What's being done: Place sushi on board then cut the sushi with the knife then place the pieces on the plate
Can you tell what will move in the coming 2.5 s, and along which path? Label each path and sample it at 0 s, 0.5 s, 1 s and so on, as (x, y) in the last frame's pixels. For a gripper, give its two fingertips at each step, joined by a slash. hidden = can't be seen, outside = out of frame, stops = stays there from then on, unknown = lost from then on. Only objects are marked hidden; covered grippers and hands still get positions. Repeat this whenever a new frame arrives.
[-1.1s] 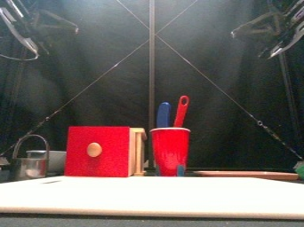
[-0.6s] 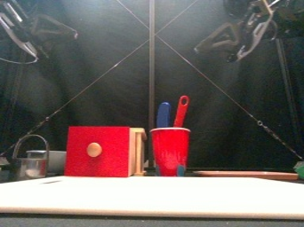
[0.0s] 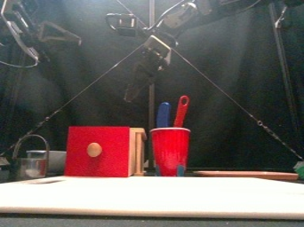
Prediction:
left gripper: (80, 43)/(55, 62) (81, 61)/(76, 63) (79, 73)/(77, 74) (78, 75)/(76, 77) stops
right gripper: (127, 100)/(132, 99) (110, 119)/(114, 118) (107, 132)/(113, 132) (104, 130)/(110, 131) (106, 134)/(111, 134) (118, 104)/(122, 105)

